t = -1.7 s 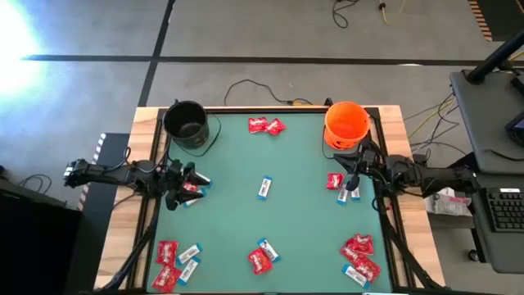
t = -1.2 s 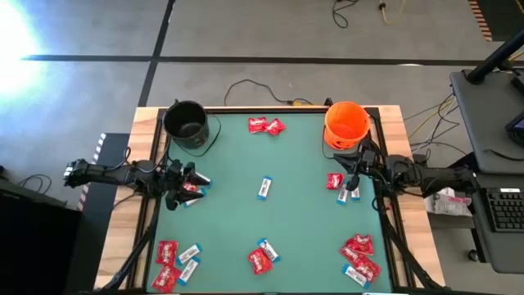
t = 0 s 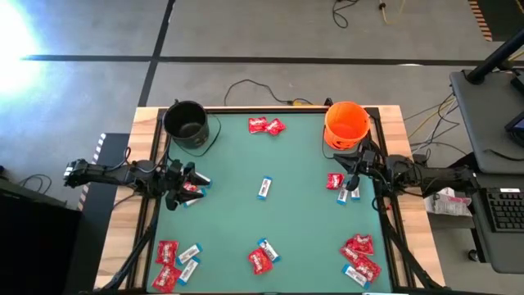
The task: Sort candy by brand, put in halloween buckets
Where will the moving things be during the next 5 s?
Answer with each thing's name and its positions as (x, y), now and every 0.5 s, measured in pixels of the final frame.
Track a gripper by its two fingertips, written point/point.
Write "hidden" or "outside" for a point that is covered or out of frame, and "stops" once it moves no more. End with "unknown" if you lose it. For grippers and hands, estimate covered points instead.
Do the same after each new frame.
robot's left gripper: (209, 185)/(204, 196) (206, 192)/(199, 206) (198, 183)/(190, 198) (193, 183)/(184, 200) (225, 163)/(225, 173) (248, 167)/(254, 176) (268, 181)/(277, 189) (262, 180)/(273, 187) (265, 183)/(276, 189) (268, 187)/(272, 189) (248, 166)/(252, 169)

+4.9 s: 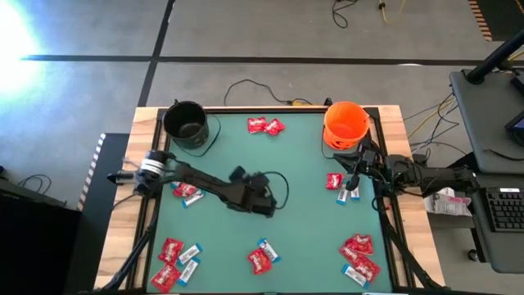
robot's left gripper: (256, 175)/(260, 178) (200, 123)/(206, 124) (189, 110)/(195, 112) (184, 116)/(190, 117) (189, 125)/(194, 126) (185, 120)/(194, 123) (178, 126)/(190, 133) (196, 155)/(199, 168) (201, 173)/(198, 182) stops

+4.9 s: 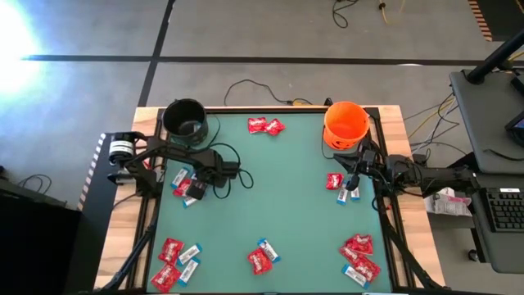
blue and white candy bar: (201, 179) (201, 179) hidden (182, 116) (183, 118) (185, 122) (188, 130) stops
robot's left gripper: (204, 174)/(200, 182) (202, 178)/(200, 182) (210, 156)/(210, 161) (185, 108)/(188, 111) (184, 117)/(188, 119) (186, 120)/(190, 122) (183, 118)/(191, 122) (187, 114)/(197, 120) (200, 173)/(206, 183) (196, 192)/(204, 200) (191, 195)/(200, 203)

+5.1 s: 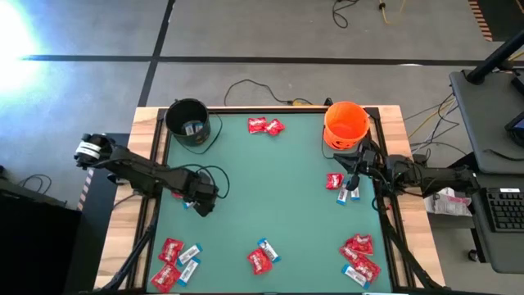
blue and white candy bar: (194, 198) (195, 200) (195, 201) hidden (187, 121) (190, 129) (191, 128) stops
blue and white candy bar: hidden hidden hidden (179, 177) (179, 177) (179, 177) (179, 177) (179, 177) (179, 177) (180, 179) (190, 179)
robot's left gripper: (191, 195)/(199, 203) (192, 200)/(196, 204) (204, 196)/(207, 199) (211, 137)/(214, 140) (182, 116)/(185, 118) (184, 122)/(187, 124) (196, 149)/(199, 152) (179, 170)/(187, 175) (176, 174)/(185, 180) (179, 178)/(185, 182) (193, 179)/(197, 182)

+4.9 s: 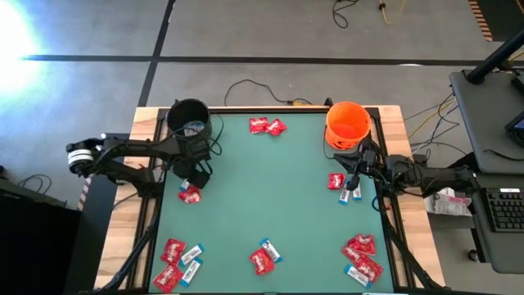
blue and white candy bar: (187, 181) (202, 172) hidden (188, 124) (190, 121) (192, 126) stops
robot's left gripper: (189, 179)/(193, 182) (207, 168)/(211, 171) (202, 117)/(207, 121) (191, 118)/(195, 120) (189, 115)/(194, 116) (191, 122)/(196, 123) (186, 110)/(197, 113) (227, 148)/(231, 156) (250, 211)/(250, 221) (267, 232)/(262, 246) (275, 237)/(270, 250)
robot's right gripper: (333, 157)/(333, 157) (333, 157)/(333, 157) (333, 157)/(333, 157) (333, 157)/(333, 157) (333, 157)/(333, 157) (333, 157)/(333, 157) (333, 157)/(333, 157) (333, 157)/(333, 157) (333, 157)/(333, 157) (333, 157)/(333, 157) (331, 183)/(331, 183)

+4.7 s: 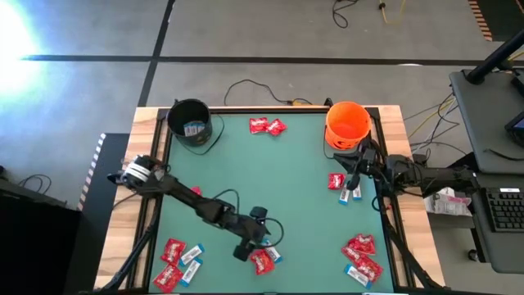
blue and white candy bar: (271, 250) (274, 252) (270, 223) (269, 211) (270, 208) (265, 207) (254, 207) (244, 207) (242, 206) (244, 201) (235, 167)
robot's left gripper: (270, 236)/(265, 248) (274, 234)/(270, 246) (268, 199)/(267, 212) (269, 203)/(267, 215) (268, 206)/(267, 213) (258, 208)/(258, 208) (248, 201)/(247, 204) (245, 199)/(244, 208) (243, 201)/(243, 212) (247, 200)/(247, 204) (249, 172)/(250, 177)
robot's right gripper: (333, 157)/(333, 157) (330, 184)/(330, 184) (320, 175)/(320, 175) (320, 172)/(320, 171) (318, 169)/(318, 169) (311, 156)/(311, 156) (291, 172)/(291, 171) (267, 191)/(269, 185) (264, 195)/(267, 182) (277, 185)/(281, 172) (283, 180)/(287, 166)

